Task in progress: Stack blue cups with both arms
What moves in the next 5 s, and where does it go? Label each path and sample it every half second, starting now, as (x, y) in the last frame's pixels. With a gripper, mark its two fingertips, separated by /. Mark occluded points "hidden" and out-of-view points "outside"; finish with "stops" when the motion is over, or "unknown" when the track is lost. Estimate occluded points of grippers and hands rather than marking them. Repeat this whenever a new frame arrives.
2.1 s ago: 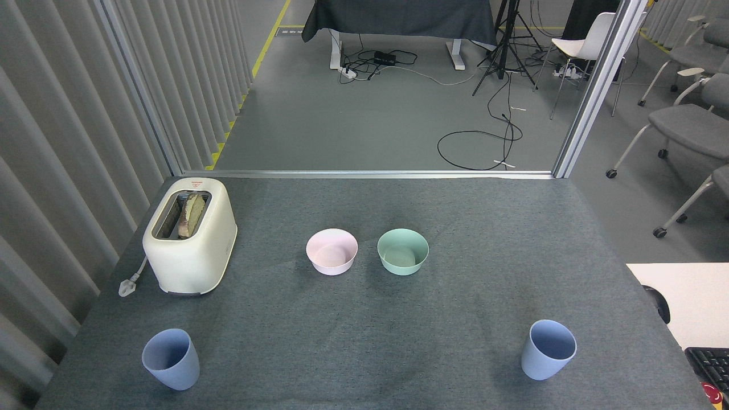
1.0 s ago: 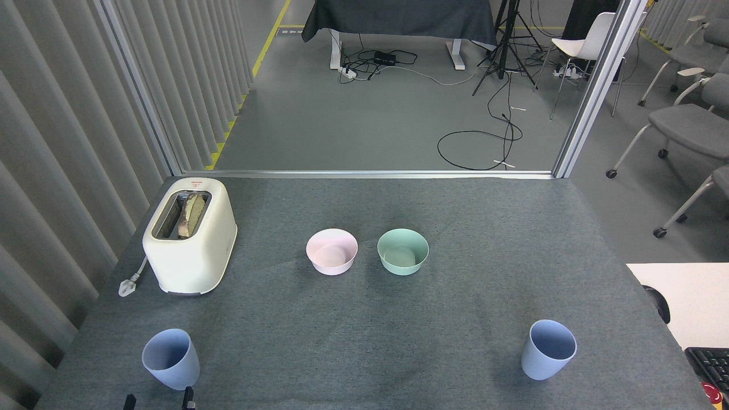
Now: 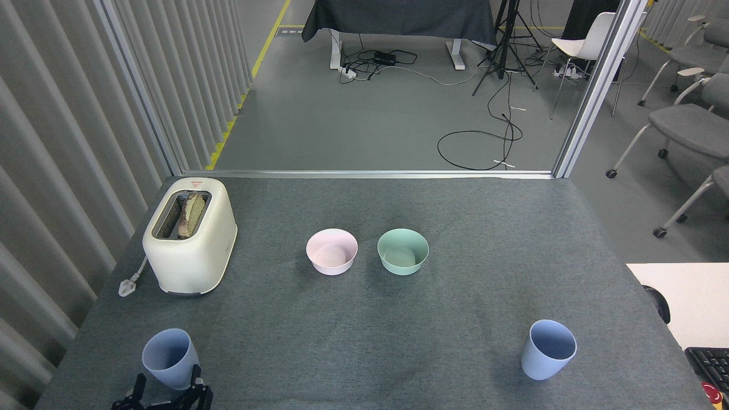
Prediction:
blue cup: (171, 359) (170, 355) (220, 346) (330, 342) (370, 355) (369, 358) stops
robot's left gripper: (151, 375)/(201, 368) (159, 359)/(198, 352) (193, 339)/(226, 337) (352, 338)/(382, 355) (362, 349)/(394, 368) (361, 350)/(394, 369) (361, 355)/(394, 374) (353, 354)/(395, 378) (349, 360)/(393, 382) (320, 389)/(366, 408) outside

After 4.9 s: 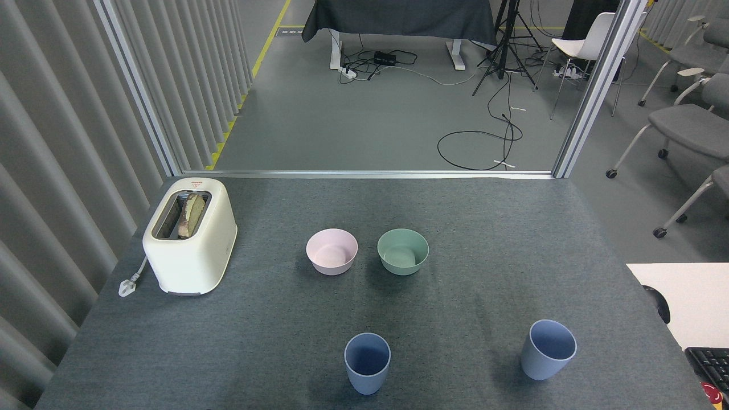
blue cup: (549, 350) (549, 350) (549, 350) (549, 350) (549, 350) (533, 344) (427, 292) (382, 319) (372, 333) (370, 338) (375, 339)
robot's right gripper: outside outside (577, 382)/(528, 384) (574, 364)/(525, 366) (564, 343)/(518, 345) (535, 333)/(509, 336) (435, 274)/(407, 283) (373, 302)/(342, 315) (375, 318)/(345, 332) (374, 323)/(343, 336) (387, 325)/(343, 343)

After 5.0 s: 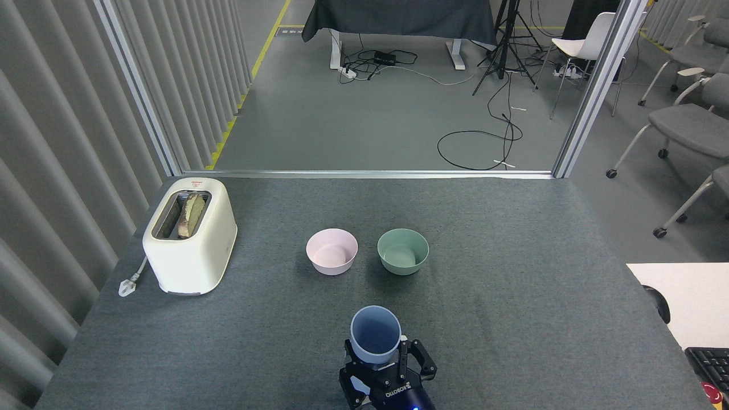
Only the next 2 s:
robot's right gripper: (387, 325)/(343, 342) (389, 312)/(341, 331) (482, 309)/(431, 316) outside outside

